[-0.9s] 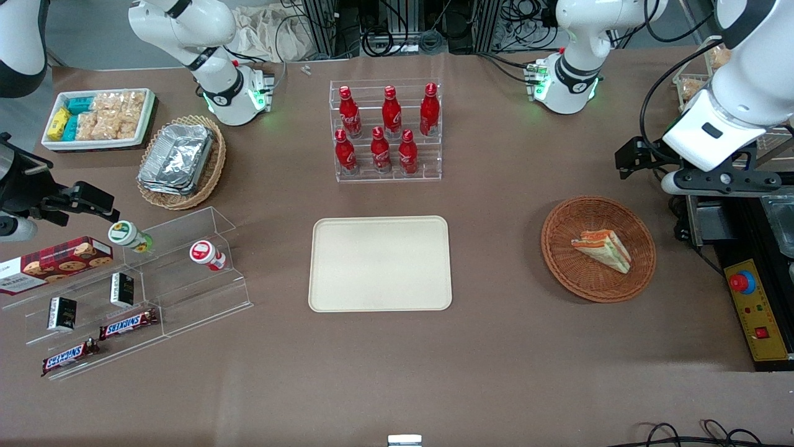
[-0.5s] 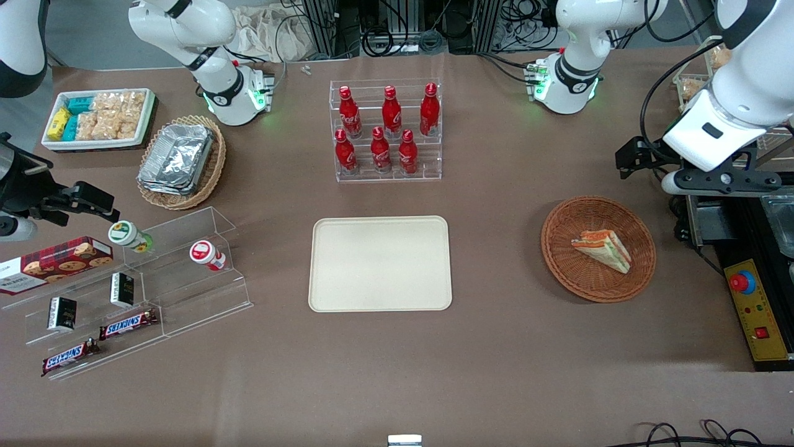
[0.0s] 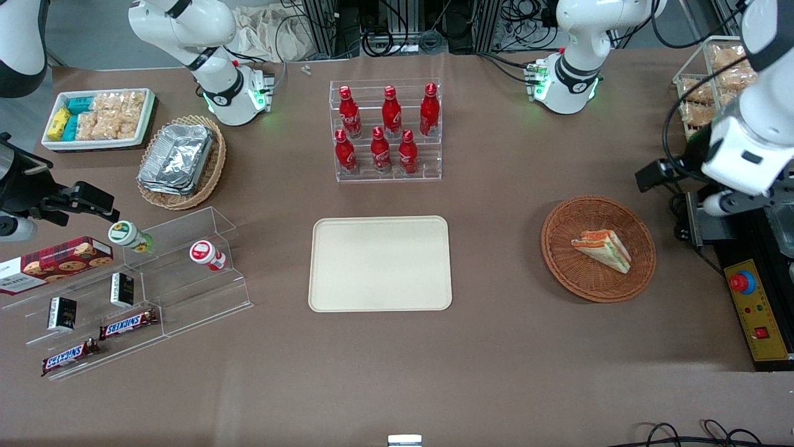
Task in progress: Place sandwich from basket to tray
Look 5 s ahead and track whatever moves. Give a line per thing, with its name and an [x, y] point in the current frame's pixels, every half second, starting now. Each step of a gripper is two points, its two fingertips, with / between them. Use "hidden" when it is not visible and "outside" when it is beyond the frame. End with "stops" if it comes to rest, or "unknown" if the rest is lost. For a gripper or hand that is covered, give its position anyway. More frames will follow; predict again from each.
triangular sandwich: [603, 250] [603, 250] [603, 250] [604, 249] [595, 244] [539, 225] [495, 225] [460, 242] [433, 256] stops
gripper: [640, 190]/[688, 178] [647, 242]/[675, 215] [613, 253]/[629, 225] [598, 258]/[612, 232] [612, 248]/[618, 237] [564, 209]/[571, 205] [470, 214]/[477, 213] [431, 234]/[438, 235] [429, 251]/[436, 251] [417, 252]/[444, 254] [448, 240]/[489, 235]

